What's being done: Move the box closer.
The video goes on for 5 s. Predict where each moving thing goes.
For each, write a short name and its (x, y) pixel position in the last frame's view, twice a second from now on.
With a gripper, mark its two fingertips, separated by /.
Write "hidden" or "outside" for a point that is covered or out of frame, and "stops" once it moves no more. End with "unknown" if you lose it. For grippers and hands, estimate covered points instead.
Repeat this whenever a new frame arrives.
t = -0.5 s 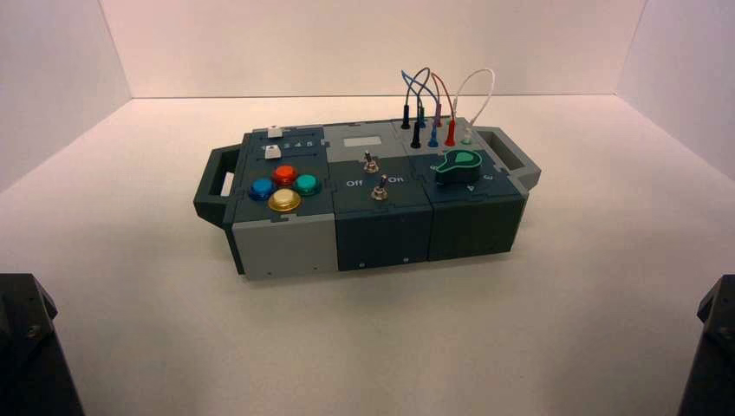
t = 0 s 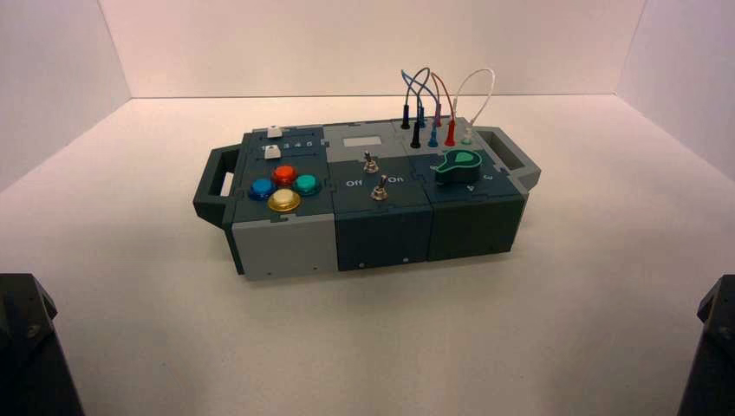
control box with buttons: (370, 193) (370, 193) (370, 193) (370, 193) (370, 193) (370, 193) (371, 197) (373, 204) (377, 218) (381, 235) (383, 254)
robot's left gripper: outside outside outside (250, 11)/(250, 11) (288, 56)/(288, 56) (302, 93)/(302, 93) (303, 129)/(303, 129) (297, 138)/(298, 138) (294, 149)/(294, 149) (293, 159)/(293, 159) (286, 165)/(286, 165)
robot's right gripper: outside outside outside (424, 10)/(424, 10) (406, 63)/(406, 63) (405, 101)/(405, 101) (408, 119)/(408, 119) (415, 134)/(415, 134) (429, 139)/(429, 139) (436, 152)/(437, 152) (440, 163)/(441, 163)

